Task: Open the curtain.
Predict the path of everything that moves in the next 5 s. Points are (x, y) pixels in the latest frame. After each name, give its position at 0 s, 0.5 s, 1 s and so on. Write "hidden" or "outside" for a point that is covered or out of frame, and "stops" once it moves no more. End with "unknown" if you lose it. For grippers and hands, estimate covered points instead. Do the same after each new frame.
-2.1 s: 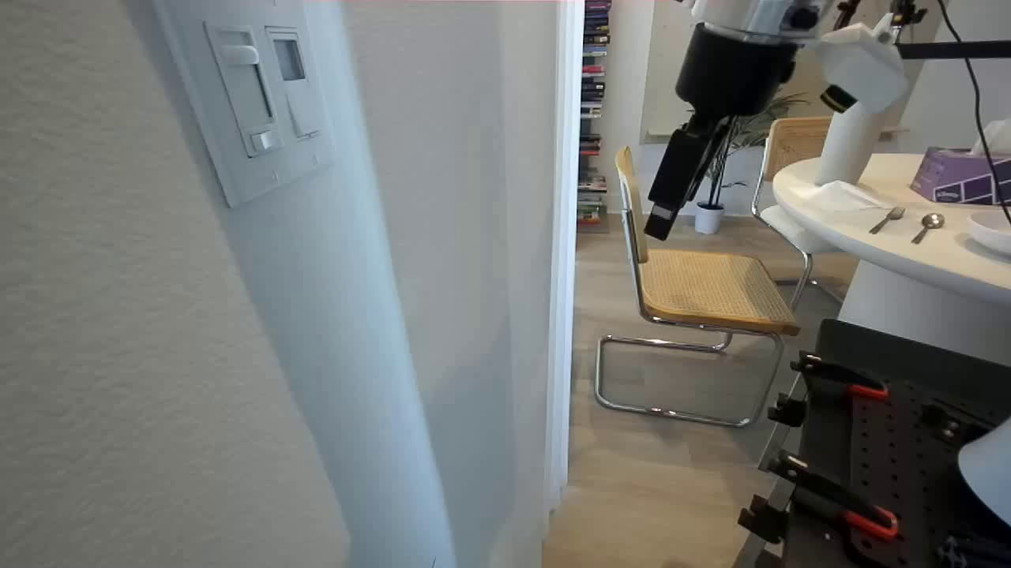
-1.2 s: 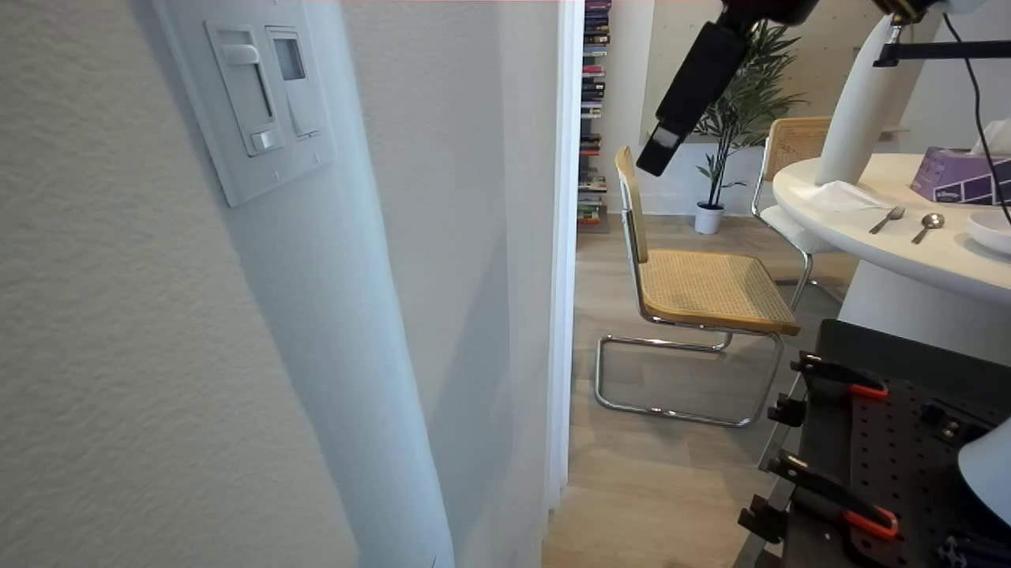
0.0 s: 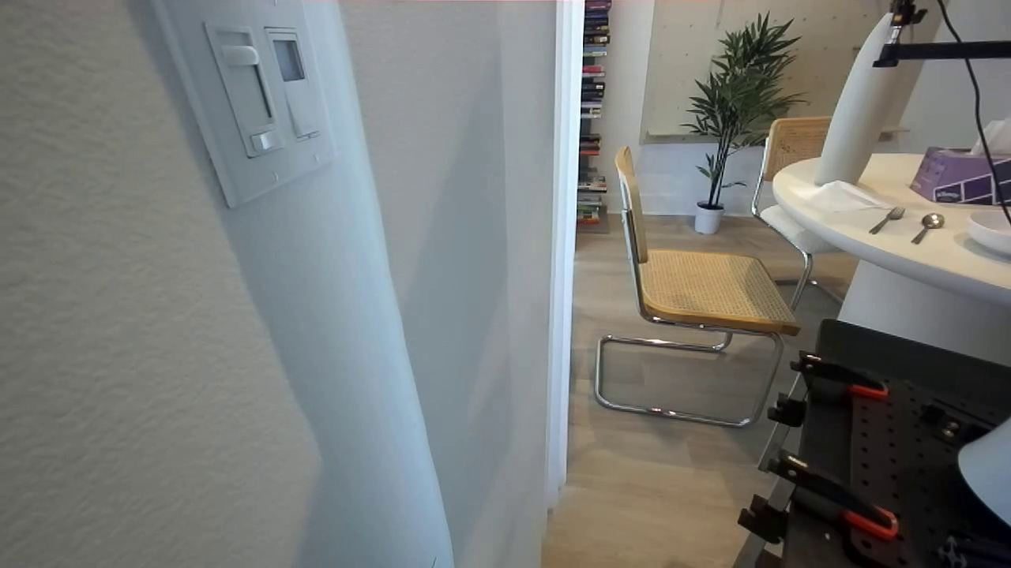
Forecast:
white curtain: (475, 252) (475, 252) (471, 252) (466, 252) (463, 252) (451, 253) (425, 254) (431, 256) (459, 256) (487, 256) (516, 255)

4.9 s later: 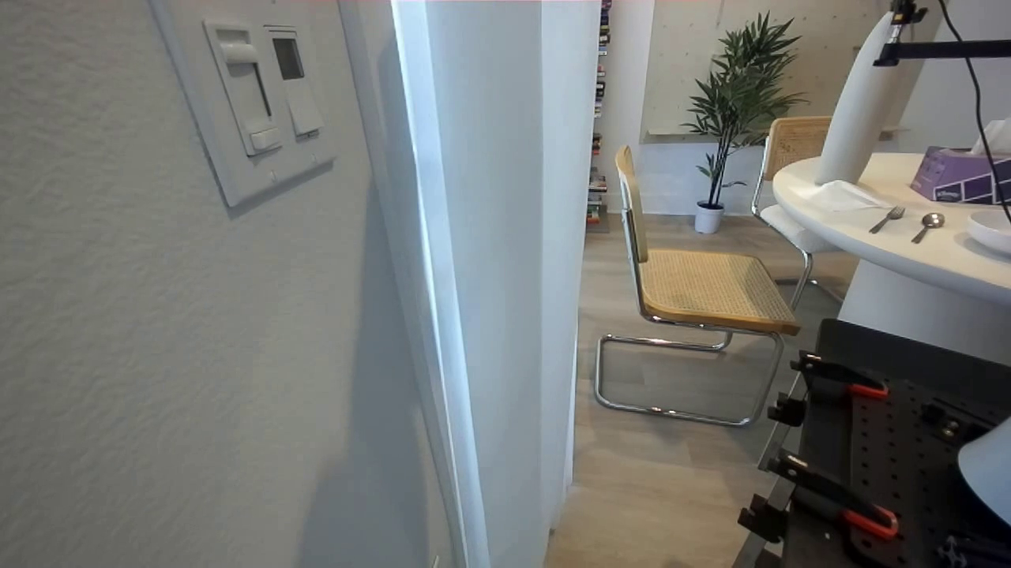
white curtain: (507, 256) (539, 253) (518, 250) (521, 238) (550, 220) (571, 205) (562, 206) (558, 212) stops

